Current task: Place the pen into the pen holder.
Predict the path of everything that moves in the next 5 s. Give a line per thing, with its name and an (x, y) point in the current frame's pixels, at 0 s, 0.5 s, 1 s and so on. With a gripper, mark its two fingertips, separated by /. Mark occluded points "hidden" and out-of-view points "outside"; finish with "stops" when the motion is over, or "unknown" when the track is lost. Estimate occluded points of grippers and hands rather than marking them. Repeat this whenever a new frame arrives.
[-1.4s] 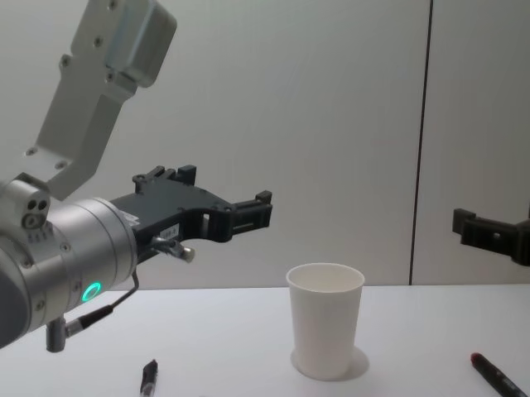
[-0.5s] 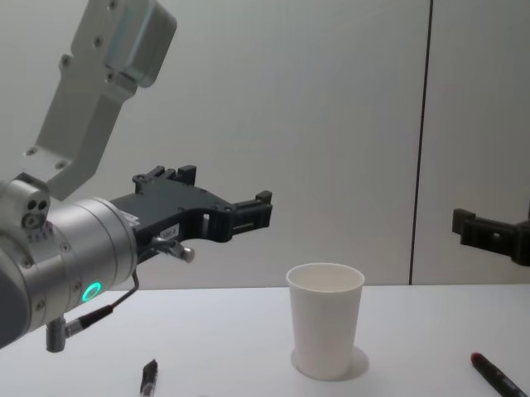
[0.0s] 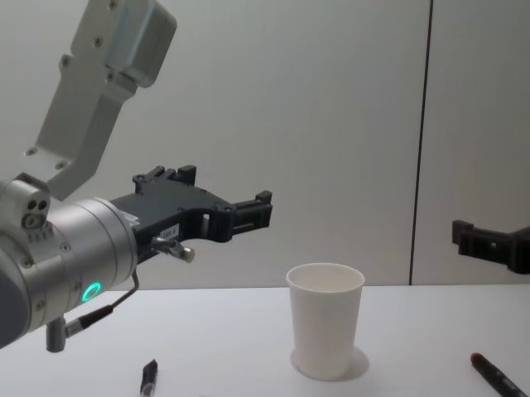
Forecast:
black marker with red ends: (508, 388) (508, 388) (508, 388) (508, 388) (508, 388) (508, 388) (508, 388) (508, 388) (508, 388) (508, 383) (509, 374)
right gripper: (458, 230)/(528, 224) (467, 251)/(528, 245) (476, 271)/(528, 265) (480, 291)/(528, 286) (469, 310)/(528, 304) (460, 327)/(528, 322) (462, 337)/(528, 331) (461, 344)/(528, 338) (470, 355)/(510, 349) (477, 353)/(498, 347) (481, 342)/(495, 337)

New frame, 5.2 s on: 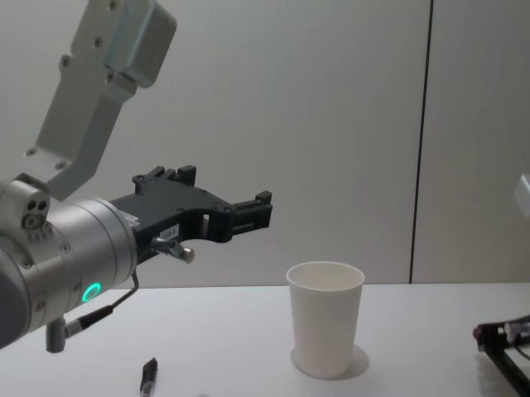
black marker with red ends: (509, 371) (484, 321) (459, 271) (433, 222) (373, 186) (336, 187) (321, 204) (317, 248) (313, 293) (322, 299) (322, 299)
right gripper: (482, 337)/(494, 332) (458, 285)/(471, 280) (434, 233)/(448, 228) (411, 181)/(426, 176) (356, 146)/(372, 141) (320, 146)/(337, 140) (305, 156)/(323, 150) (298, 166)/(325, 159) (291, 177)/(326, 168) (285, 187)/(342, 172) (292, 188)/(352, 174)

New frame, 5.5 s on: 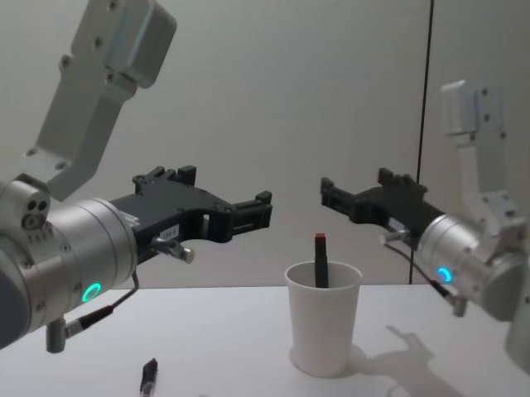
left gripper: (190, 171)/(264, 197) (190, 171)/(264, 197) (190, 171)/(264, 197) (190, 171)/(264, 197) (187, 180)/(262, 205) (180, 202)/(255, 224) (174, 224)/(249, 243) (152, 285)/(228, 299) (128, 347)/(202, 361) (108, 374)/(184, 388) (99, 380)/(174, 392)
right gripper: (325, 184)/(384, 175) (375, 189)/(436, 177) (427, 208)/(490, 194) (463, 228)/(515, 215) (486, 240)/(528, 229) (491, 243)/(528, 232) (496, 246)/(528, 236) stops

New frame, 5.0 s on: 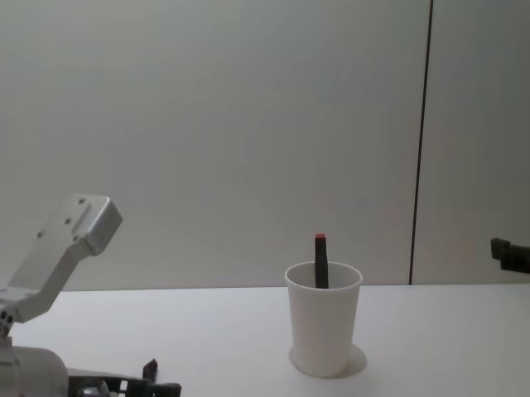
black and clear ballpoint pen: (147, 395) (147, 395) (147, 395) (147, 395) (149, 395) (142, 383) (133, 340) (164, 289) (218, 249) (272, 209) (330, 206)
left gripper: (99, 380)/(174, 392) (99, 385)/(174, 395) (102, 394)/(176, 395) (116, 395)/(164, 395) (129, 395)/(149, 395) (125, 390)/(135, 391) (115, 354)/(127, 358) (141, 300)/(153, 306) (191, 261)/(203, 268) (241, 222)/(253, 230) (297, 218)/(311, 226)

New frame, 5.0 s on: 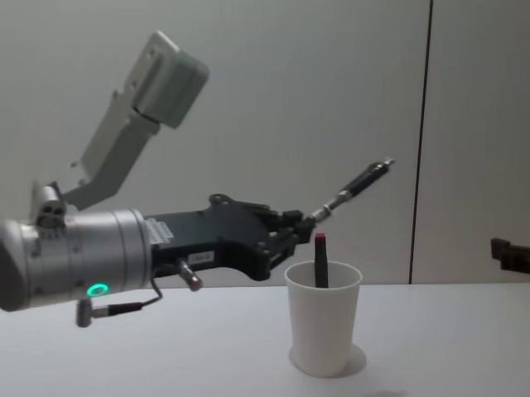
black and clear ballpoint pen: (330, 206) (371, 218) (385, 225) (390, 228) stops
left gripper: (297, 218)/(311, 226) (335, 229)/(348, 238) (349, 235)/(361, 244) (354, 238)/(366, 246) stops
right gripper: (496, 246)/(528, 236) (496, 246)/(528, 236) (496, 246)/(528, 236) (497, 243)/(528, 236) (498, 237)/(528, 237) (485, 226)/(520, 237) (473, 216)/(511, 236) (456, 205)/(497, 234) (434, 195)/(473, 229) (411, 184)/(449, 224) (404, 188)/(426, 217)

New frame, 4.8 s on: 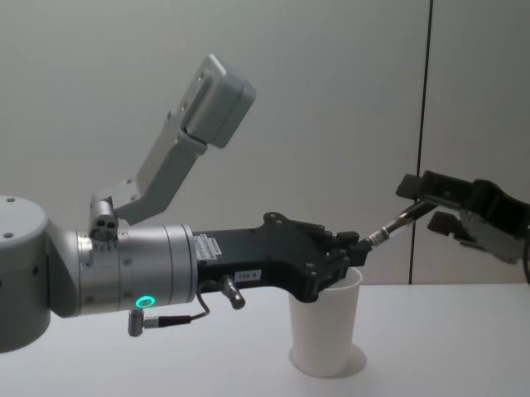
black and clear ballpoint pen: (391, 228) (391, 228) (391, 226) (396, 227) (396, 216) (396, 201) (382, 186) (362, 189) (340, 205) (323, 227) (324, 281)
left gripper: (355, 238)/(367, 246) (355, 238)/(367, 246) (355, 238)/(367, 246) (350, 232)/(377, 257) (345, 227)/(382, 265) (341, 223)/(386, 273) stops
right gripper: (402, 185)/(433, 222) (407, 192)/(416, 209) (409, 194)/(413, 204) (410, 192)/(415, 203) (409, 179)/(414, 189) (406, 164)/(413, 171) (389, 151)/(396, 157) (367, 156)/(375, 159) (343, 171)/(352, 172) (321, 186)/(334, 185) (307, 199)/(334, 198)

